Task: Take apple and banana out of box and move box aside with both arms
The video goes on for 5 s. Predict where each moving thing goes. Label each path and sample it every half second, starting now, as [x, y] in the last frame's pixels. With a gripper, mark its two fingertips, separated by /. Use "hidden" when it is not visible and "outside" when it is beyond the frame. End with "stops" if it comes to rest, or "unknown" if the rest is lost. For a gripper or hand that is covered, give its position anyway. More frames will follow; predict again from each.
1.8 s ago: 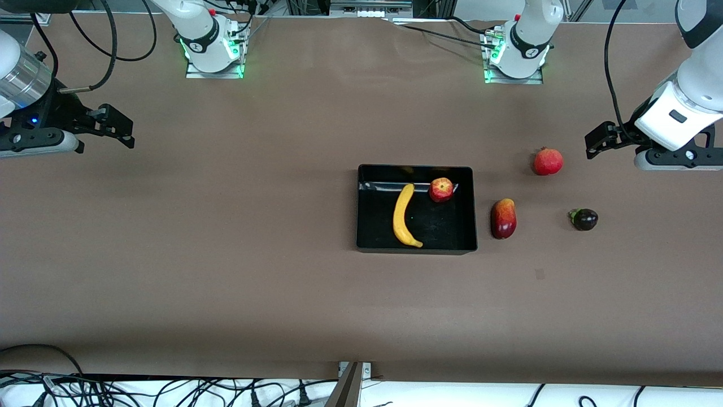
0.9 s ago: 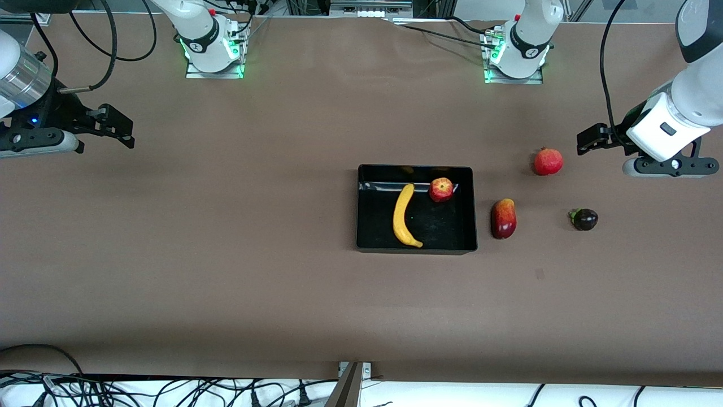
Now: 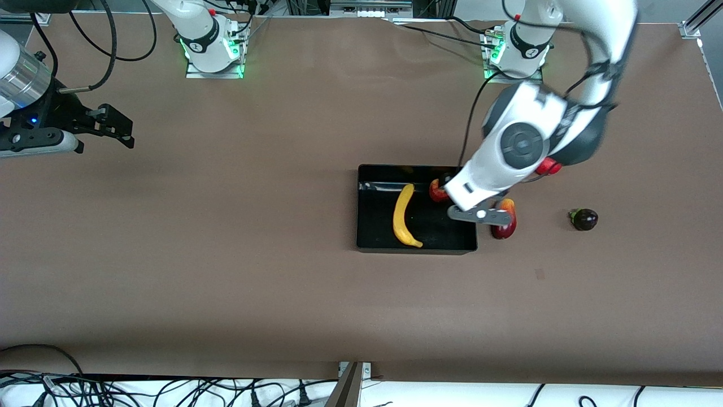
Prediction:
robot's left gripper: [448, 190]/[482, 195] [423, 185]/[453, 188] [427, 185]/[455, 187] [429, 191]/[449, 192] [476, 187]/[500, 190] [516, 177]/[538, 181] [506, 175]/[526, 179] [504, 180]/[534, 187] [471, 195]/[506, 204] [399, 209]/[430, 212] [388, 208]/[416, 209]

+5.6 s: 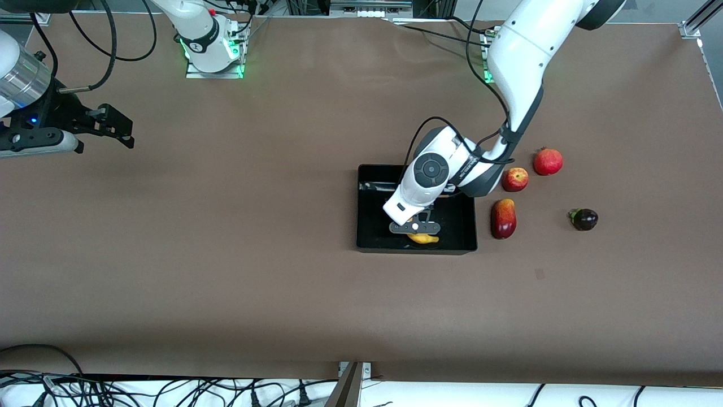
yellow banana: [416, 217] [465, 225] [527, 238] [541, 240] [548, 241] stops
black rectangular box: [416, 209] [416, 209] [416, 209] [416, 209] [416, 209] [416, 209] [416, 209] [418, 210] [419, 210] [373, 219] [306, 231]
robot's left gripper: [399, 211]/[409, 211] [439, 217]/[452, 217] [533, 235]/[546, 237] [540, 233]/[552, 236] [544, 239]/[573, 249] [577, 213]/[617, 222] [597, 181]/[644, 186] [601, 158]/[645, 157] [595, 153]/[640, 152] stops
robot's right gripper: [84, 149]/[130, 145] [84, 149]/[130, 145] [93, 150]/[139, 144] [120, 160]/[165, 151] [148, 181]/[188, 172] [230, 185]/[267, 175] [327, 184]/[359, 179] [348, 186]/[377, 183] [359, 191]/[371, 190] [346, 196]/[347, 196] [258, 217]/[259, 217]

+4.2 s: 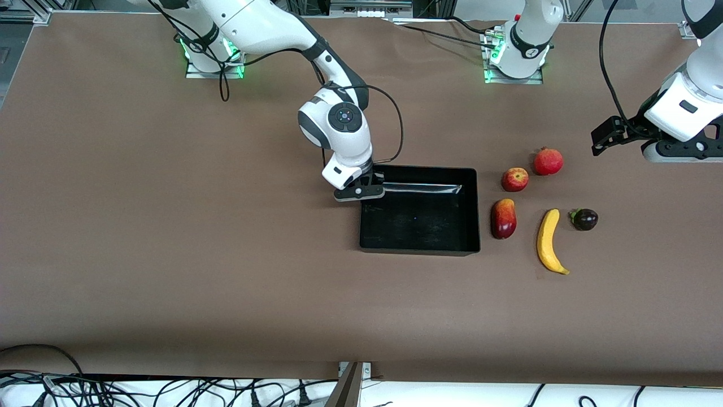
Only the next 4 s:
black rectangular box: [419, 210] [352, 223] [285, 235] [248, 234] [229, 226] [209, 218] stops
robot's right gripper: [362, 192]/[366, 191] [325, 200]/[326, 200] [225, 225]/[227, 225] [166, 229]/[167, 229] [155, 209]/[156, 209] [157, 205]/[158, 205] [157, 205]/[158, 205] [140, 214]/[156, 212] [89, 207]/[127, 201]

